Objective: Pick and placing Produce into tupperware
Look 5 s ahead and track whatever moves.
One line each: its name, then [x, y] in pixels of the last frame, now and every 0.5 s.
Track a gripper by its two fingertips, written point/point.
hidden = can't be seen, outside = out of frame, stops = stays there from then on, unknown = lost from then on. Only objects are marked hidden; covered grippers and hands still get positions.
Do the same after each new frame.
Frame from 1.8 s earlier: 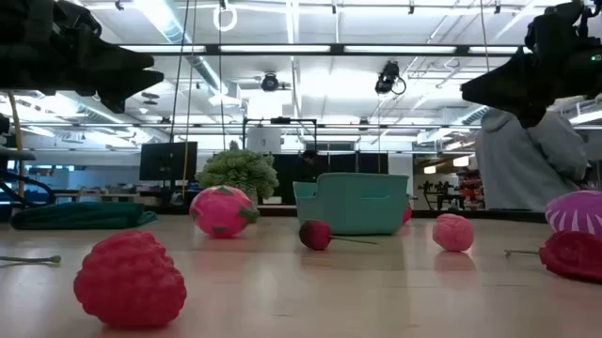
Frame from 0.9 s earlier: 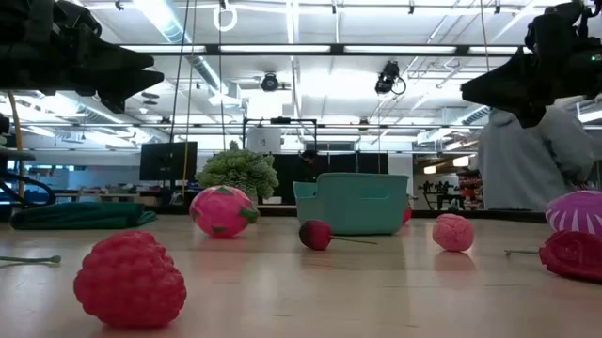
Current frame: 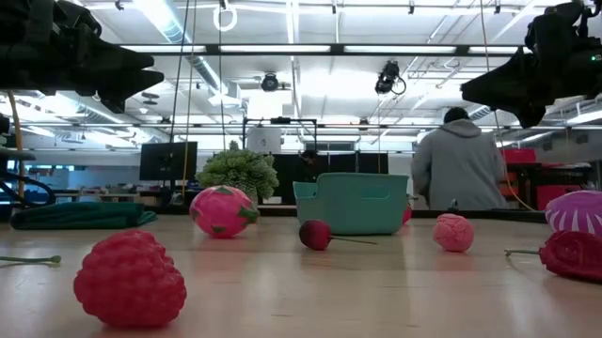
robot's left gripper: [163, 75]/[155, 62] [163, 76]/[154, 63] [160, 94]/[152, 77] [154, 95]/[144, 75] [157, 81]/[147, 59] [158, 88]/[148, 67] [157, 88]/[147, 68] [164, 88]/[157, 72] [164, 83]/[165, 69] stops
robot's right gripper: [461, 87]/[462, 95] [461, 87]/[462, 95] [461, 87]/[462, 95] [461, 87]/[462, 95] [461, 87]/[462, 95] [461, 87]/[462, 95] [461, 85]/[462, 92] [459, 107]/[459, 109] [430, 114]/[429, 109] [416, 127]/[414, 120] [413, 140]/[413, 137]

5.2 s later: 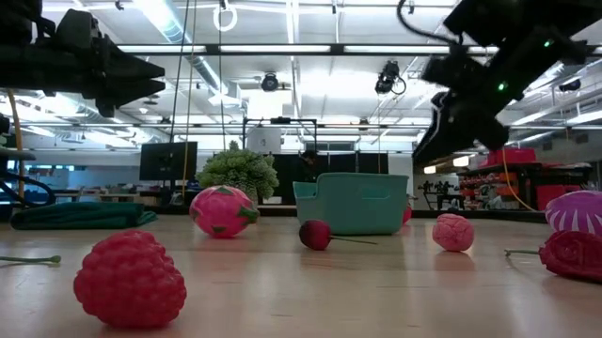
small red toy fruit: [400, 213] [400, 213] [400, 213] [400, 213] [400, 213] [402, 212] hidden [343, 170] [347, 171] [362, 185] hidden
robot's left gripper: [165, 83]/[164, 71] [165, 89]/[164, 79] [165, 92]/[164, 82] stops
robot's right gripper: [414, 164]/[413, 159] [412, 201]/[409, 189] [401, 211]/[397, 196] [398, 211]/[396, 198] [396, 208]/[395, 200] [397, 206]/[397, 206] [377, 186]/[377, 186] [341, 151]/[341, 151] [348, 156]/[348, 156] [352, 170]/[353, 171] [352, 170]/[353, 172]

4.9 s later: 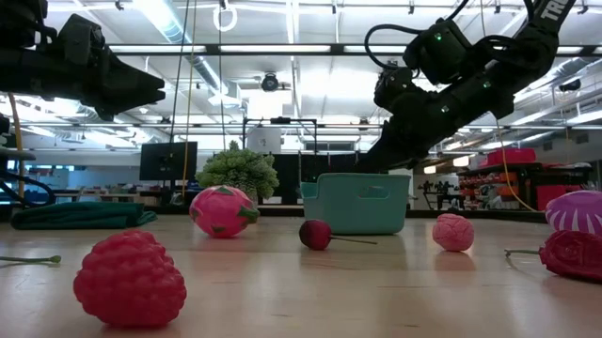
purple striped toy onion: [580, 217] [580, 217] [580, 217] [579, 217] [575, 216] [588, 217] [600, 218] hidden hidden hidden hidden
robot's right gripper: [352, 170]/[353, 172] [357, 128]/[353, 137] [518, 114]/[505, 147] [597, 170]/[579, 189] [551, 176]/[527, 183] [575, 208]/[551, 211] outside/[574, 236] outside/[597, 218] outside outside outside

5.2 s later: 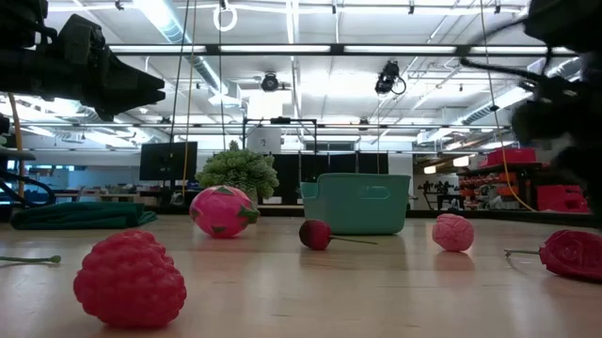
robot's right gripper: outside [594, 184]/[590, 185] outside outside outside outside outside outside outside outside outside

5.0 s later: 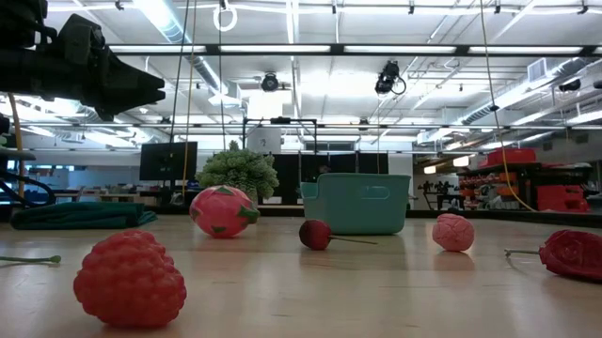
purple striped toy onion: hidden hidden hidden hidden [399, 116] [363, 142] hidden hidden hidden hidden hidden
robot's right gripper: outside outside outside [526, 177]/[527, 186] [367, 107]/[382, 122] [332, 153]/[346, 164] [310, 177]/[321, 175] [328, 198]/[342, 197] [326, 197]/[342, 197] [326, 197]/[342, 196] [309, 186]/[329, 189]

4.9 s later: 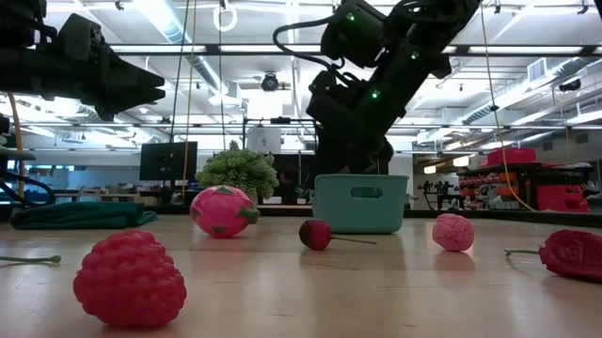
robot's left gripper: [165, 92]/[164, 81] [165, 92]/[164, 81] [165, 92]/[164, 82] [165, 85]/[164, 75] [165, 84]/[163, 66] [181, 89]/[181, 73] [216, 137]/[224, 130] [234, 195]/[241, 195] [231, 219]/[239, 221] [254, 199]/[256, 199] [353, 130]/[355, 129]
robot's right gripper: [310, 186]/[328, 189] [302, 180]/[325, 187] [307, 116]/[317, 138] outside/[385, 28] outside/[406, 29] [414, 6]/[402, 29] [412, 9]/[401, 29] stops

